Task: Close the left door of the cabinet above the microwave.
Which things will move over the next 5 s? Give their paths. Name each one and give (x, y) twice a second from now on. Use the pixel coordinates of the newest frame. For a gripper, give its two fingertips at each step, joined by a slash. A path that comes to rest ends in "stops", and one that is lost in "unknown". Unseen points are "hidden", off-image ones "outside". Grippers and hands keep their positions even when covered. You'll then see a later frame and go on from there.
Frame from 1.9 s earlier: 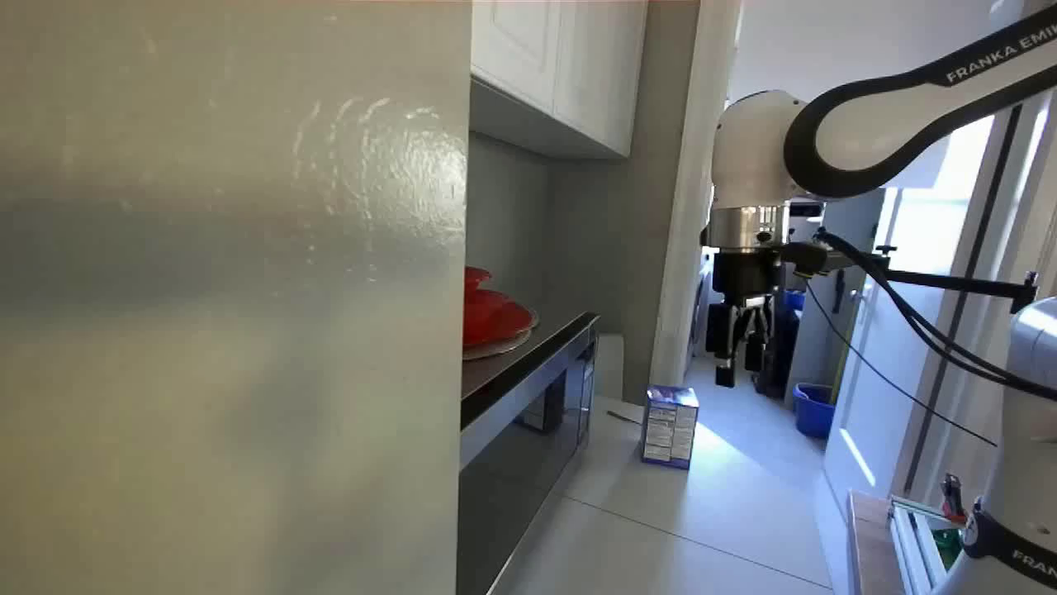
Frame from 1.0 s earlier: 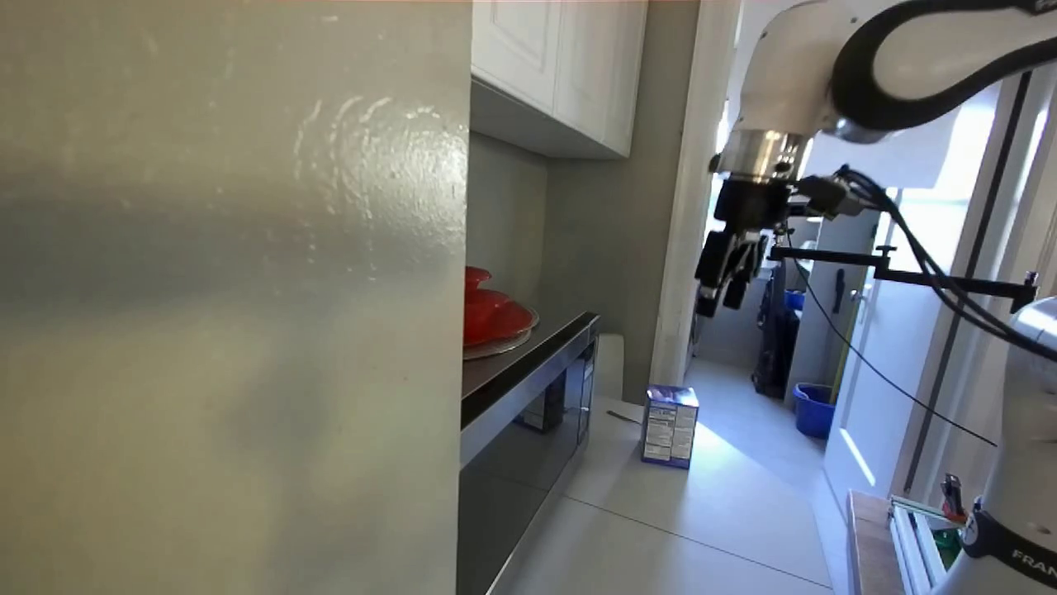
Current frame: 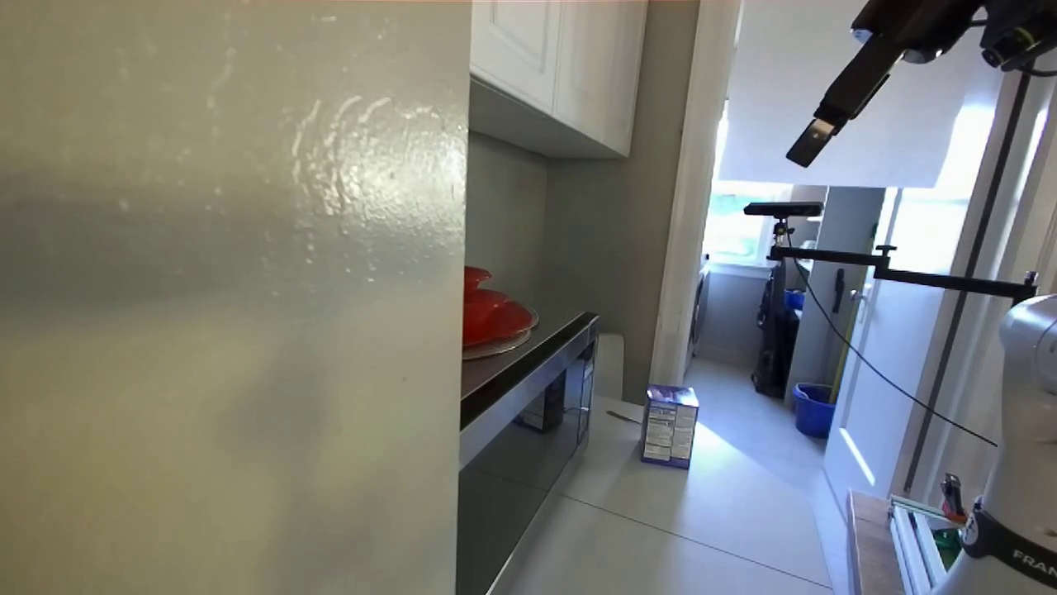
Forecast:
gripper: (798, 162)/(794, 161) (775, 73)/(765, 71) outside outside outside outside outside outside outside stops

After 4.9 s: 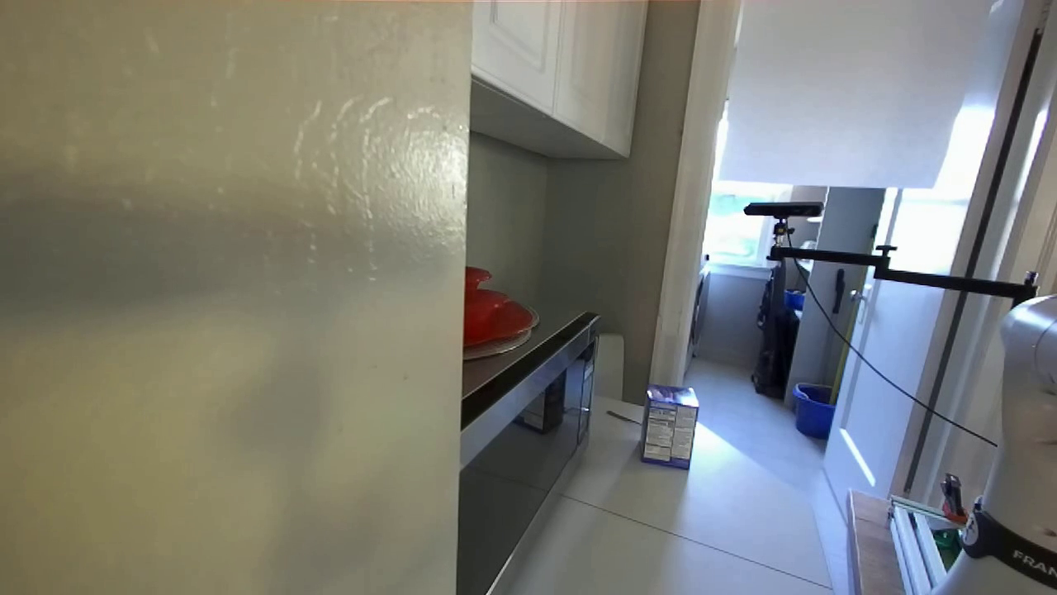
white cabinet door: hidden hidden hidden hidden hidden hidden hidden (557, 5) (531, 9) (519, 13) (506, 18)

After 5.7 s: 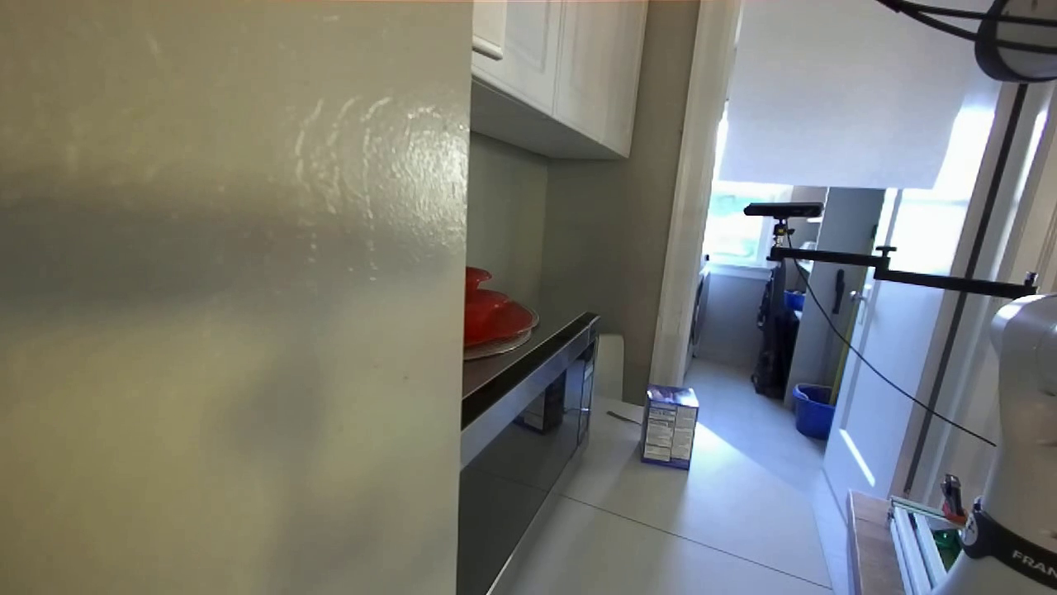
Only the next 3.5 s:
gripper: outside outside outside outside (561, 73)/(565, 85) (649, 228)/(673, 262) (742, 279)/(774, 313) (787, 271)/(809, 292)

